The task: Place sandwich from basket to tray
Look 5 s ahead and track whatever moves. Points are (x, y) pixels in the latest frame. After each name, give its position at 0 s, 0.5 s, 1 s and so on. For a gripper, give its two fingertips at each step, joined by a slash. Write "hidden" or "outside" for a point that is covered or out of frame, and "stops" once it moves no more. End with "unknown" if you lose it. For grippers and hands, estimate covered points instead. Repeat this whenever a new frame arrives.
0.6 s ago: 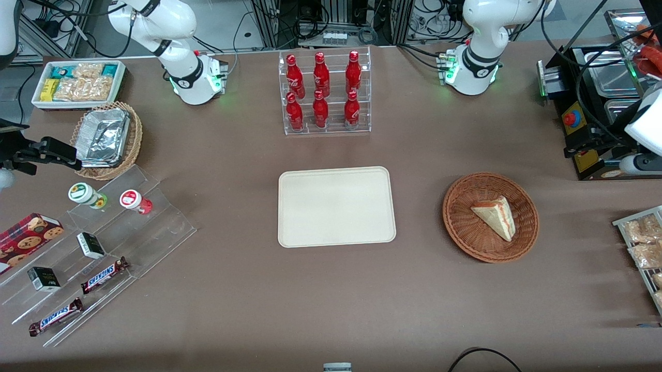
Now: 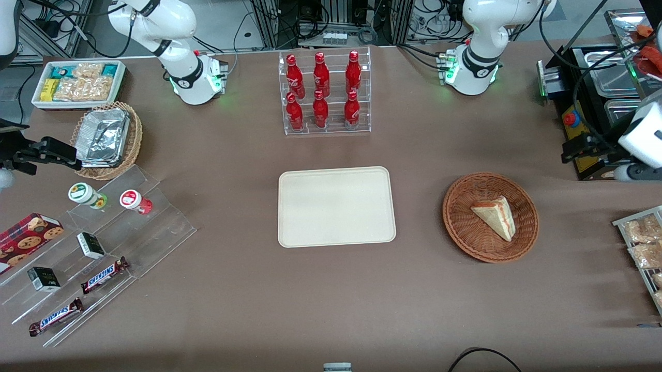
triangular sandwich: (496, 217) (496, 217) (496, 217) (496, 217) (496, 217) (496, 217) (504, 214) (470, 207) (412, 206) (361, 208) (343, 207)
gripper: (565, 160)/(607, 159) (537, 196)/(572, 191) (509, 217)/(535, 203) (496, 214)/(519, 200) (491, 213)/(513, 200) (486, 216)/(507, 203) (501, 206)/(509, 202) (482, 192)/(488, 190) (412, 193)/(418, 192) (356, 191)/(361, 191) (337, 194)/(342, 194)

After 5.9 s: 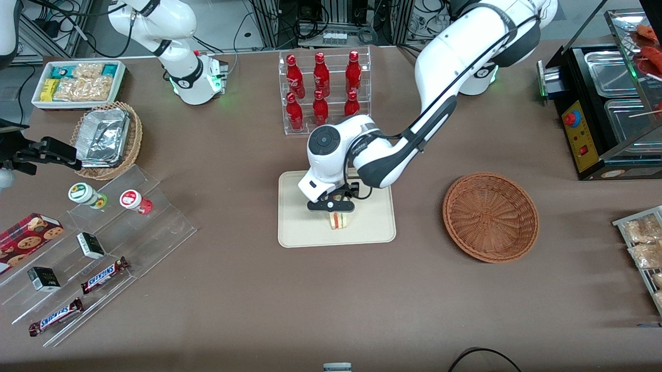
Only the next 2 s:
gripper: (326, 200)/(349, 200) (365, 196)/(398, 187) (444, 181)/(482, 170) (507, 156)/(550, 152) (552, 135)/(597, 137)

